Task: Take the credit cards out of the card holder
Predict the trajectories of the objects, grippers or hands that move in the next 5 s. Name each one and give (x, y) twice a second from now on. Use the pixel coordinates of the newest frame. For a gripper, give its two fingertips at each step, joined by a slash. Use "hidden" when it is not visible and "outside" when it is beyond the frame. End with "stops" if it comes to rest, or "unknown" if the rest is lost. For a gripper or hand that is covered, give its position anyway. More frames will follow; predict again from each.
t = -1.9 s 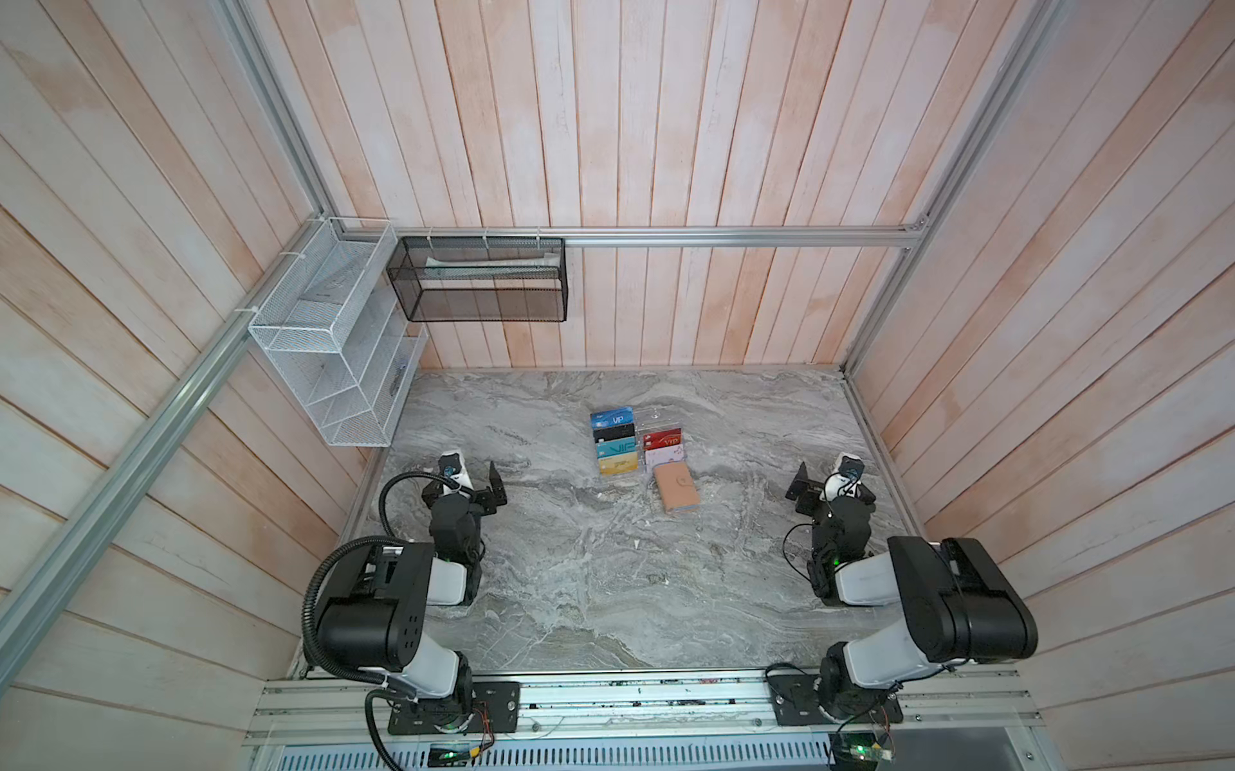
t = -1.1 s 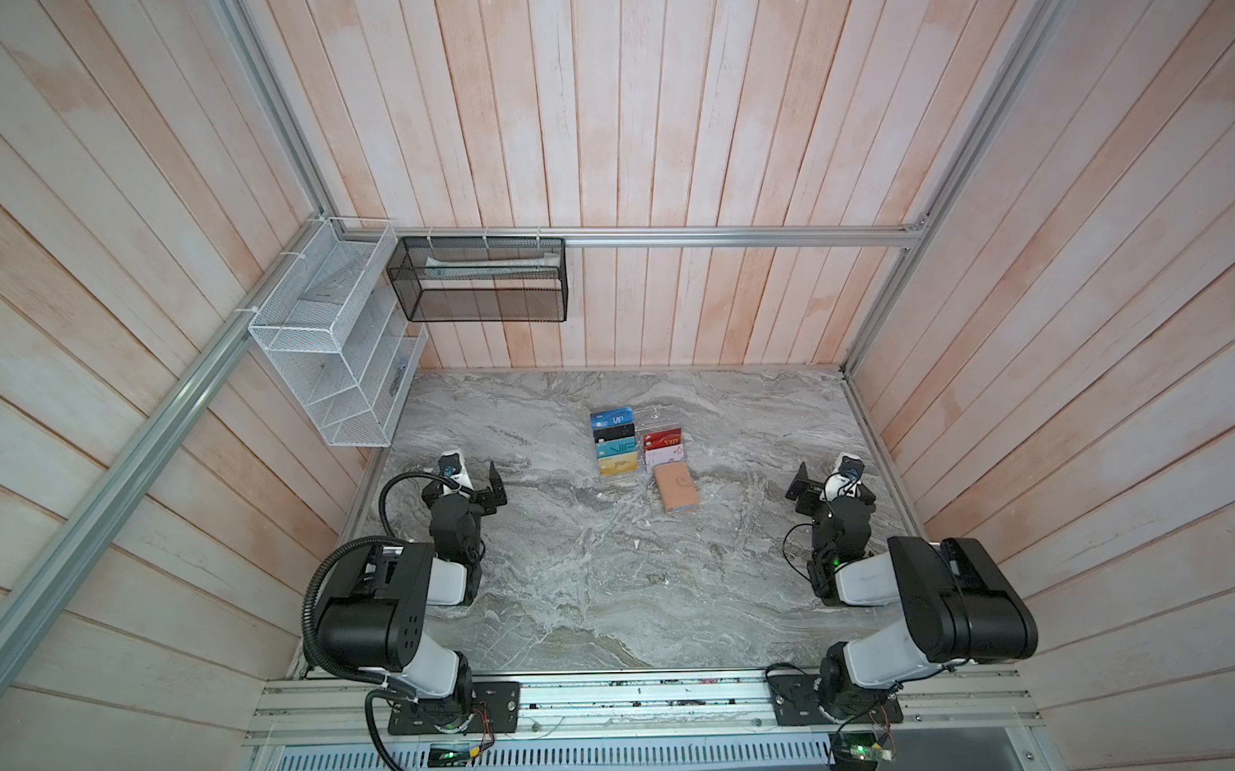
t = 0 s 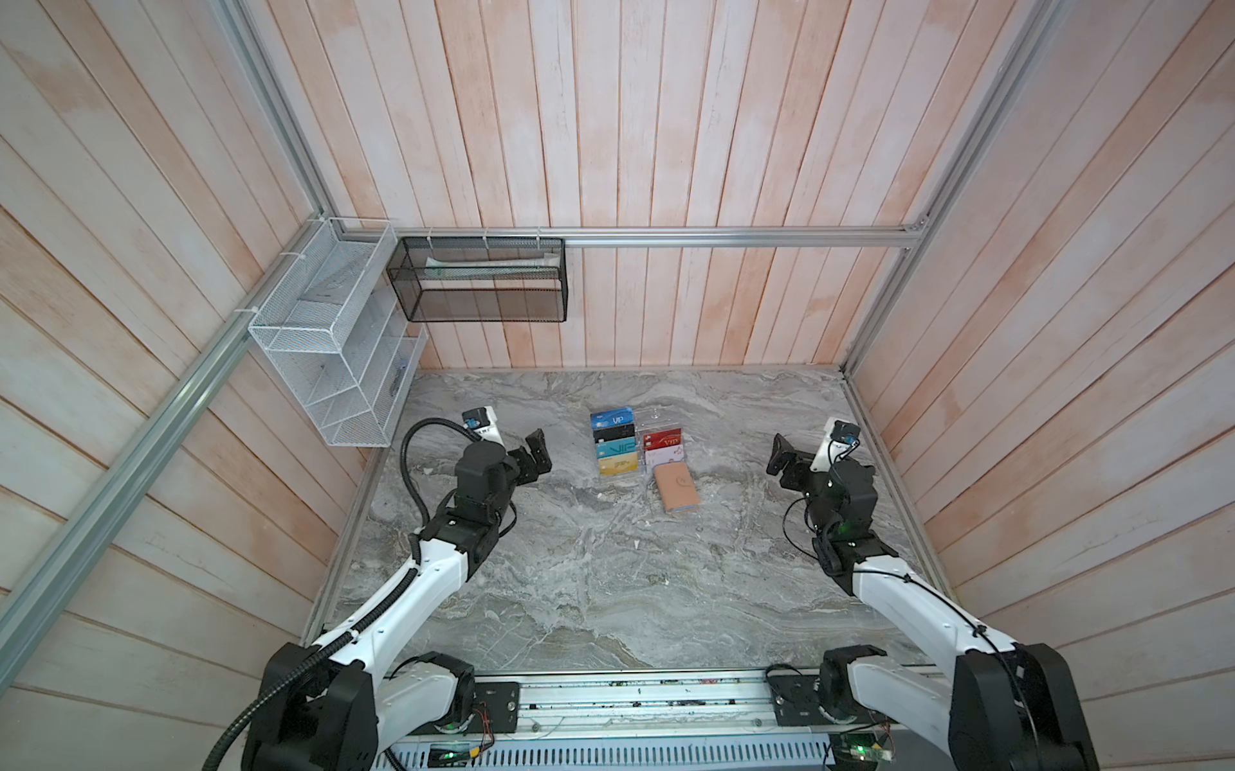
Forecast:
tan card holder: (675, 486) (675, 486) (675, 486) (668, 489) (653, 493) (639, 499) (627, 505) (616, 509) (609, 509) (602, 509) (598, 509)
robot's left gripper: (495, 445)/(540, 432) (564, 495)/(601, 482) (586, 508)/(617, 492) (588, 509)/(618, 492) (584, 515)/(613, 495) (586, 517)/(612, 496) (593, 521)/(614, 501) (593, 528)/(612, 510) (595, 529)/(608, 516) (592, 530)/(603, 520) (587, 530)/(597, 520)
robot's right gripper: (778, 436)/(826, 446) (700, 482)/(735, 485) (674, 473)/(703, 476) (661, 483)/(688, 486) (645, 486)/(669, 487) (632, 497)/(652, 498) (628, 507)/(643, 508) (620, 511)/(633, 512) (615, 511)/(626, 512) (609, 509)/(618, 511) (605, 509)/(612, 511)

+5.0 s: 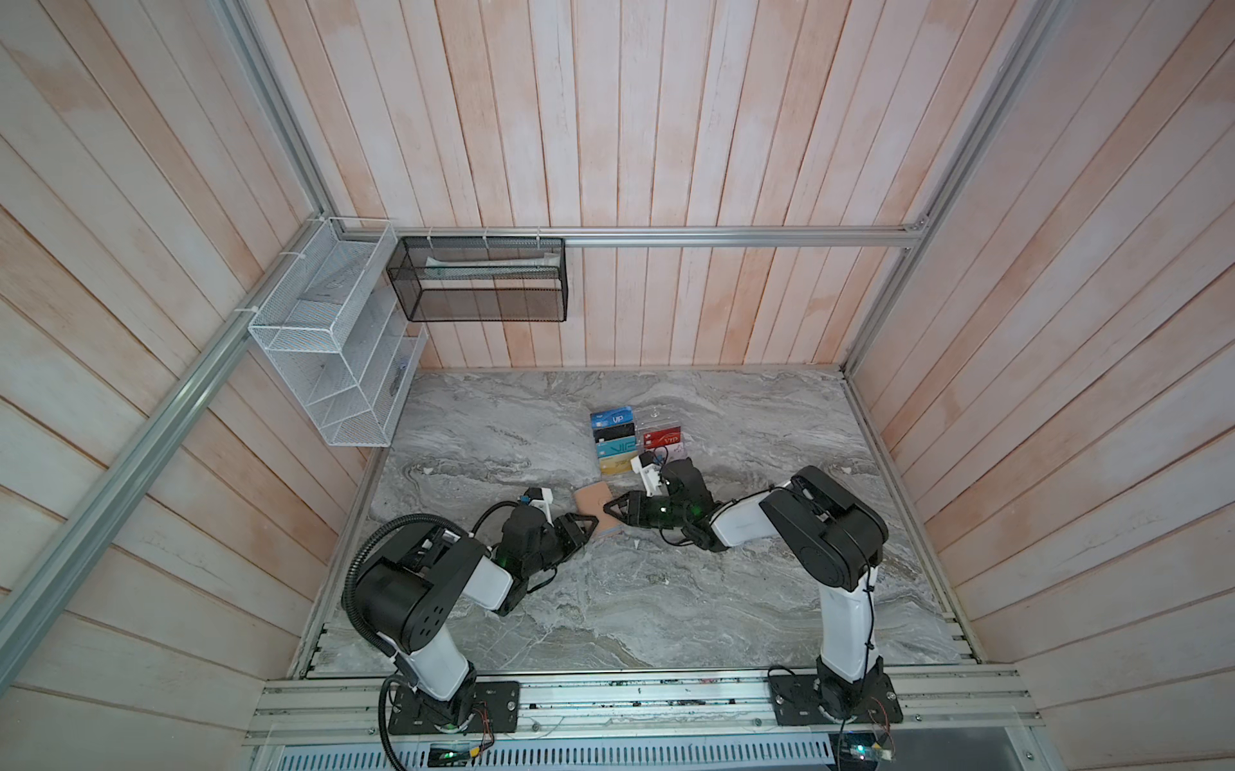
robot's right gripper: (605, 509)/(612, 511) (600, 511)/(607, 513) (593, 508)/(599, 511) (591, 508)/(596, 510) (587, 508)/(592, 510) (585, 509)/(591, 512) (584, 512)/(596, 514) (598, 487)/(625, 486) (605, 484)/(631, 483) (601, 495)/(622, 495) (598, 498)/(613, 497)

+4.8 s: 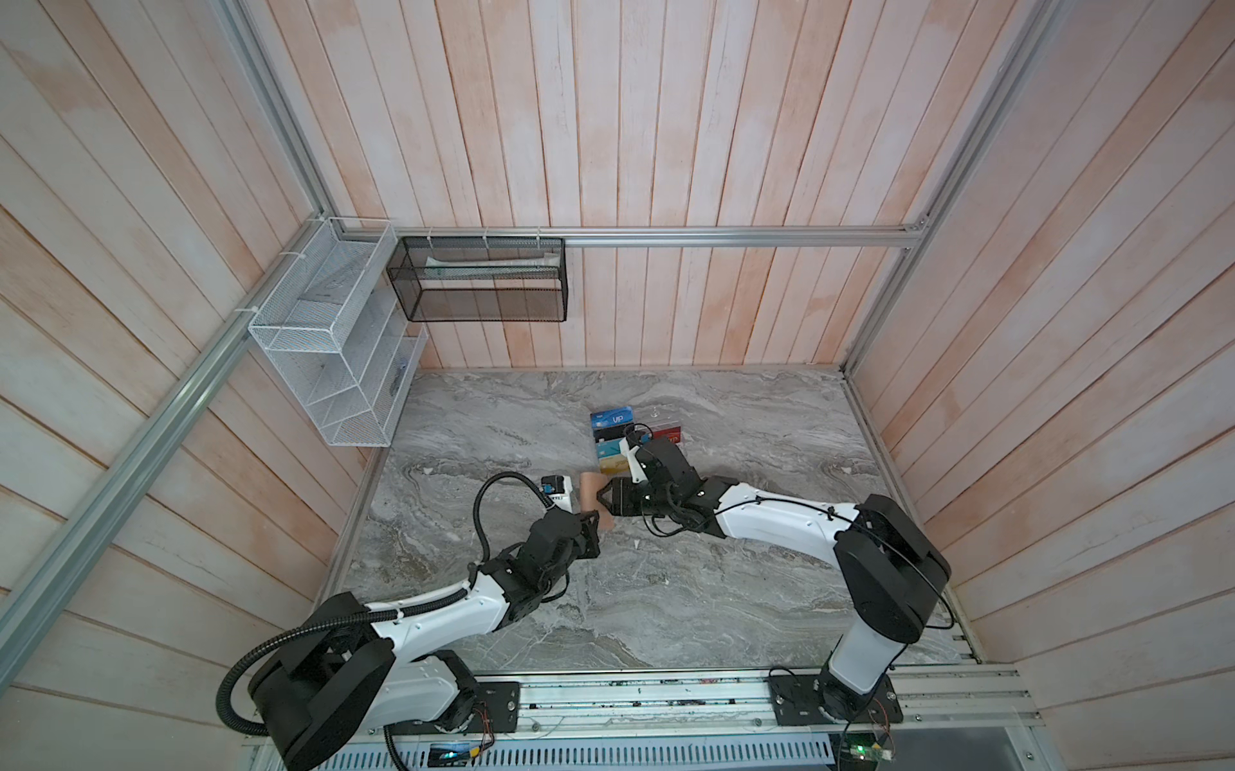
robot's right gripper: (598, 496)/(615, 496) (599, 500)/(610, 499) (597, 497)/(600, 497) (599, 498)/(600, 498) (617, 497)/(618, 497) (629, 499)/(631, 500) stops

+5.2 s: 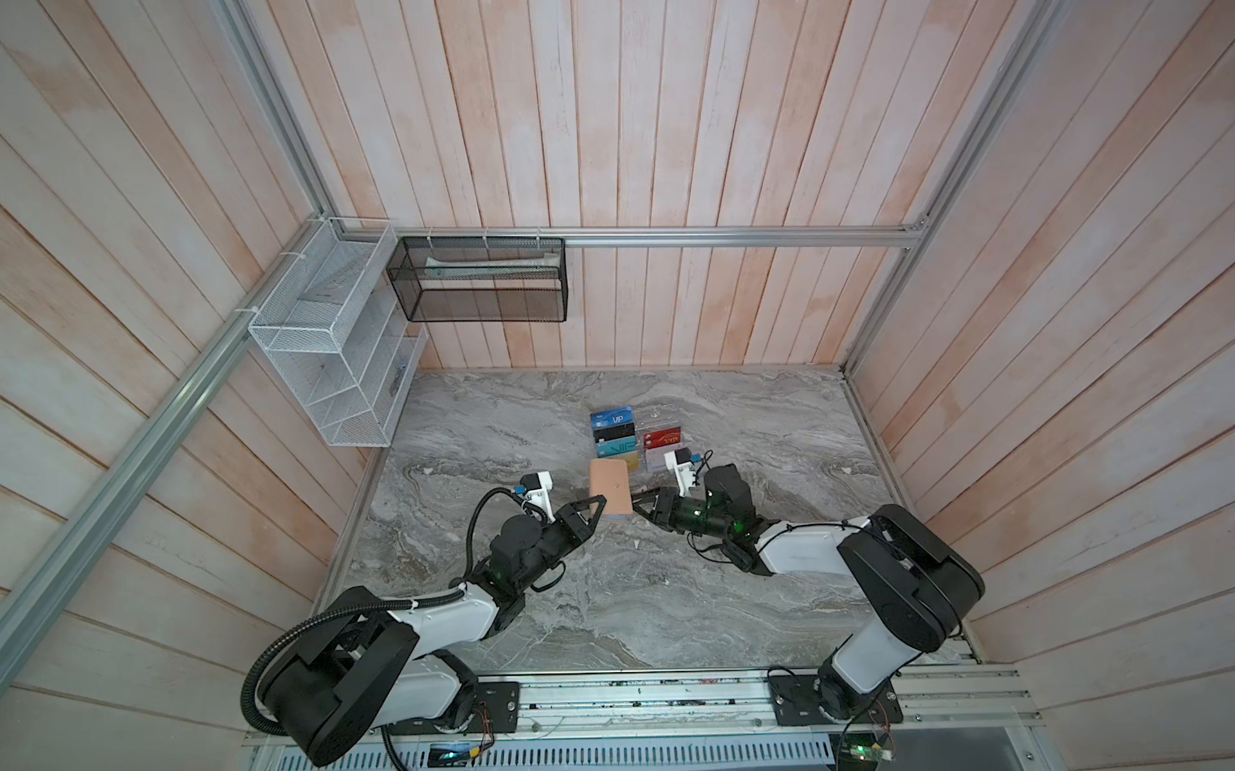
tan card holder: (610, 486) (615, 492) (623, 505) (631, 512) (640, 520) (645, 524) stops
robot's left gripper: (599, 504)/(604, 499) (603, 508)/(607, 504) (614, 522)/(620, 517) (627, 527)/(633, 522) (630, 536)/(639, 530) (625, 541)/(639, 533) (624, 536)/(648, 524) (618, 532)/(649, 516) (596, 512)/(623, 493) (588, 519)/(613, 499) (594, 522)/(617, 501)
robot's right gripper: (626, 500)/(632, 504) (632, 502)/(633, 503) (641, 516)/(642, 516) (655, 522)/(656, 522) (662, 528)/(663, 528) (666, 518)/(667, 518) (668, 520)/(670, 520) (665, 515)/(685, 519) (659, 498)/(690, 504) (638, 507)/(671, 514) (636, 509)/(668, 516)

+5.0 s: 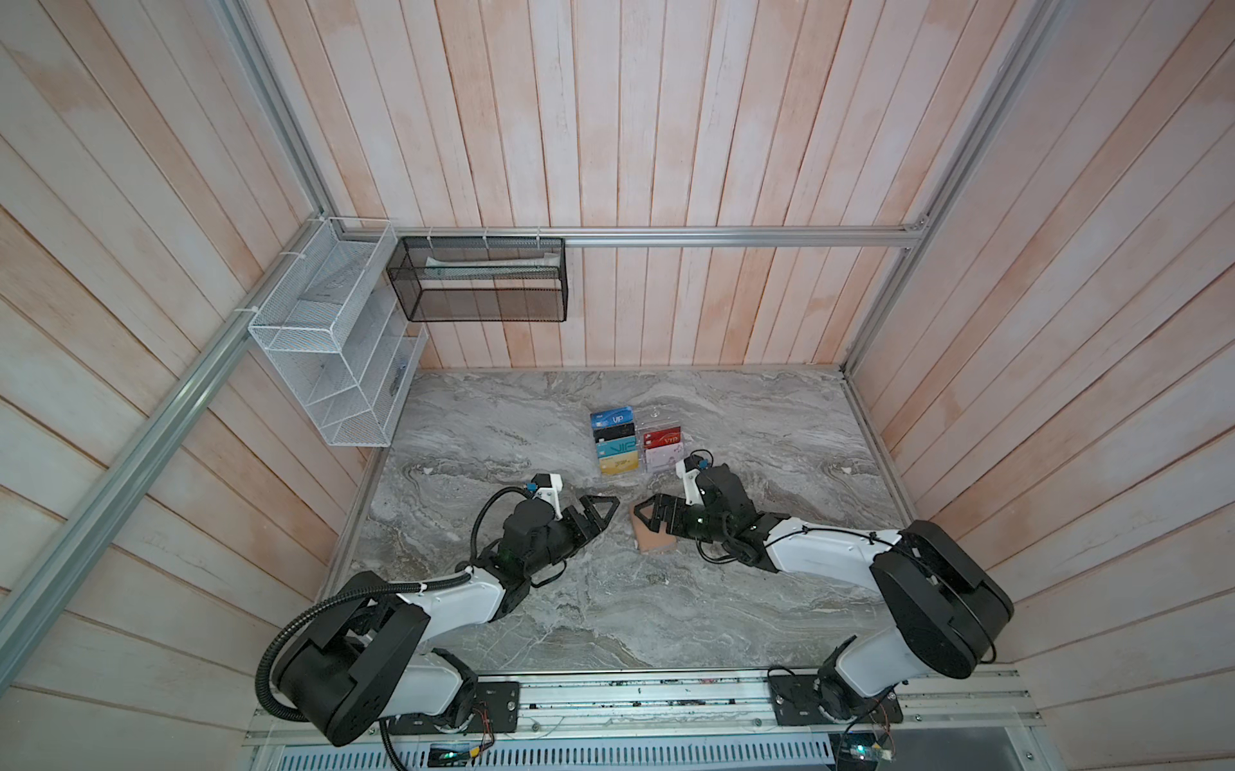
tan card holder: (652, 526) (652, 526) (652, 526) (648, 526) (646, 526) (645, 526) (646, 526) (641, 526) (632, 528) (622, 531) (619, 533)
robot's left gripper: (594, 522)/(617, 501) (594, 522)/(617, 501) (595, 523)/(617, 502) (593, 522)/(615, 501) (583, 518)/(603, 496) (583, 519)/(604, 497) (582, 523)/(603, 500) (575, 524)/(594, 501) (559, 525)/(576, 500) (555, 525)/(570, 499) (569, 511)/(578, 480)
robot's right gripper: (636, 510)/(668, 517) (638, 516)/(671, 523) (639, 518)/(671, 525) (630, 518)/(663, 523) (624, 514)/(657, 519) (626, 513)/(661, 518) (623, 515)/(658, 520) (611, 513)/(644, 517) (588, 519)/(619, 522) stops

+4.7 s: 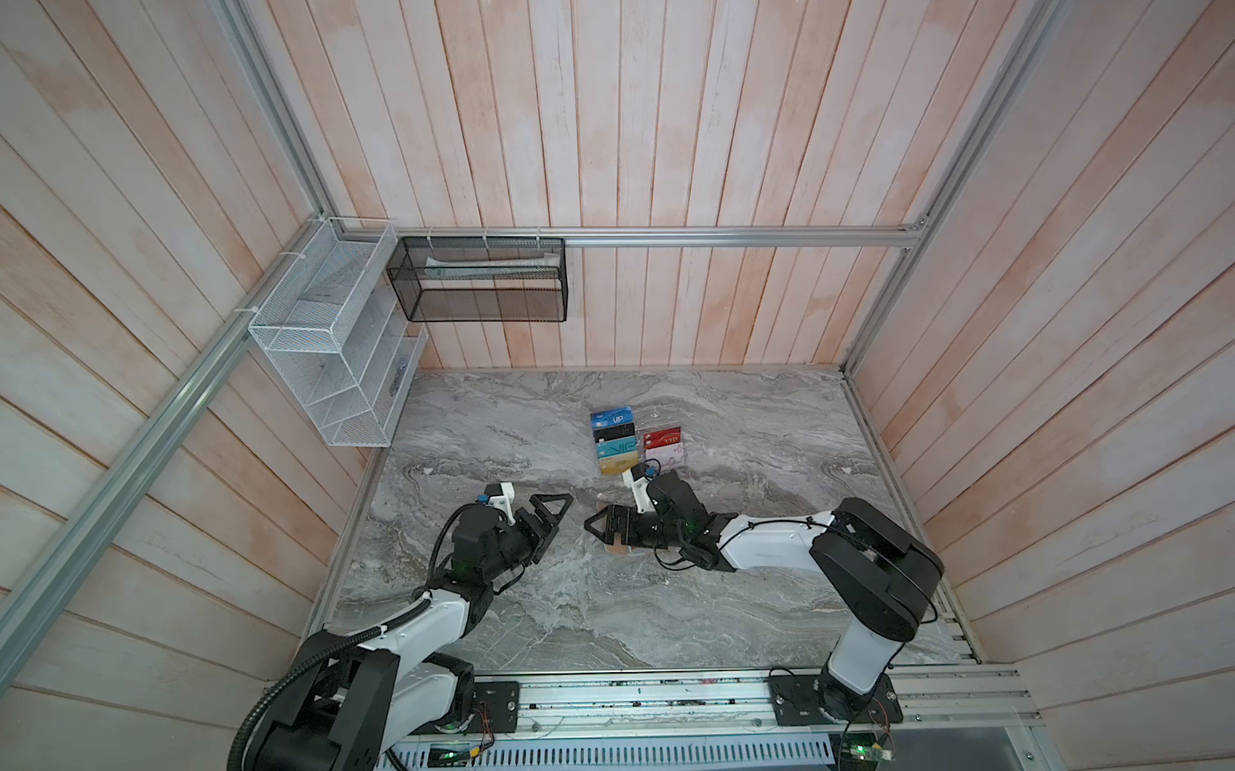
robot's left gripper: (557, 526)/(571, 498) (574, 501)/(581, 471) (589, 492)/(593, 459) (599, 504)/(603, 470) (599, 517)/(604, 482) (598, 531)/(603, 495) (604, 529)/(612, 497) (614, 524)/(622, 499) (621, 525)/(628, 506) (626, 524)/(631, 512) (628, 524)/(631, 516)
robot's right gripper: (586, 524)/(617, 528) (591, 527)/(621, 531) (592, 530)/(620, 534) (592, 529)/(620, 534) (596, 532)/(623, 536) (617, 522)/(644, 529) (628, 518)/(652, 526) stops

